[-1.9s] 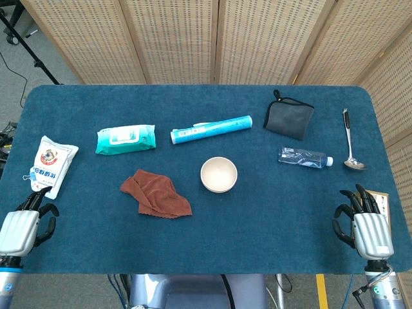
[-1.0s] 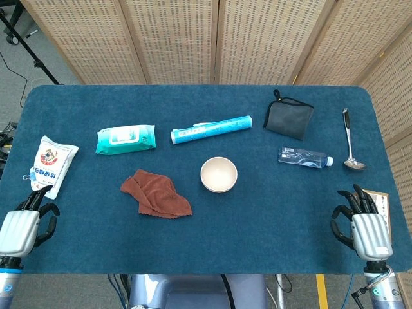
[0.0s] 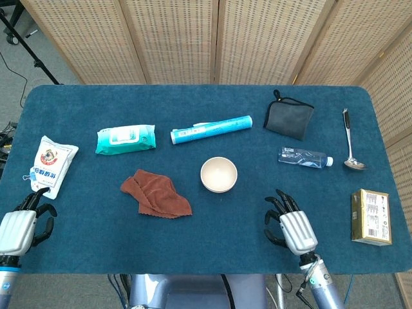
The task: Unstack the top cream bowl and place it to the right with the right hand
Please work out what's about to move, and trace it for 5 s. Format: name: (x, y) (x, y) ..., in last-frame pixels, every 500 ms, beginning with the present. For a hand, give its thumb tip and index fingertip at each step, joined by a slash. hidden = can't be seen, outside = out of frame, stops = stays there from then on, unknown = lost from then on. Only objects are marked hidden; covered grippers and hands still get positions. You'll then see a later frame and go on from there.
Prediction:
right robot hand: (266, 230)/(266, 223) (254, 219)/(253, 211) (248, 203)/(248, 196) (237, 204)/(236, 197) (232, 204)/(230, 197) (222, 204)/(221, 198) (215, 203)/(215, 195) (220, 200)/(218, 193) (220, 196)/(218, 191) (218, 194)/(217, 188) (218, 193)/(216, 187)

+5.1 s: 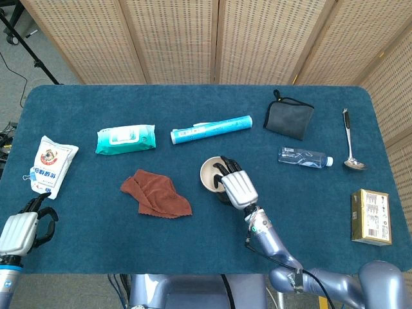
top cream bowl: (218, 174) (218, 174) (218, 173) (218, 172) (218, 172) (217, 171) (213, 165) (217, 151) (230, 139) (247, 135) (260, 138)
left robot hand: (53, 222)/(57, 220) (54, 223)/(59, 221) (55, 223)/(59, 221) (55, 223)/(60, 222) (55, 223)/(60, 222) (55, 223)/(60, 222) (55, 223)/(59, 222) (56, 224)/(61, 223) (58, 226)/(62, 225) (60, 227)/(64, 226) (61, 229)/(65, 227)
right robot hand: (218, 192)/(216, 187) (217, 192)/(216, 187) (218, 192)/(217, 188) (218, 191)/(218, 187) (219, 191)/(219, 187) (219, 190)/(219, 187) (218, 184)/(217, 180) (224, 169)/(223, 166) (238, 154)/(238, 151) (254, 146)/(253, 145) (266, 149)/(266, 147)

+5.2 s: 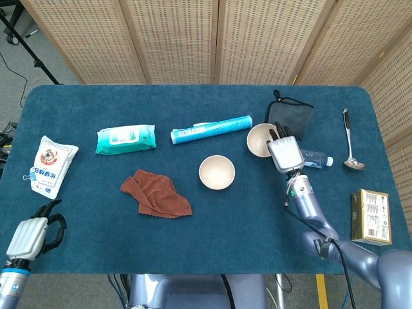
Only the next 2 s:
top cream bowl: (264, 140) (265, 147) stops
right robot hand: (270, 151)/(270, 149) (274, 153)/(272, 144) (274, 150)/(269, 135) (264, 149)/(256, 134) (247, 153)/(236, 138)

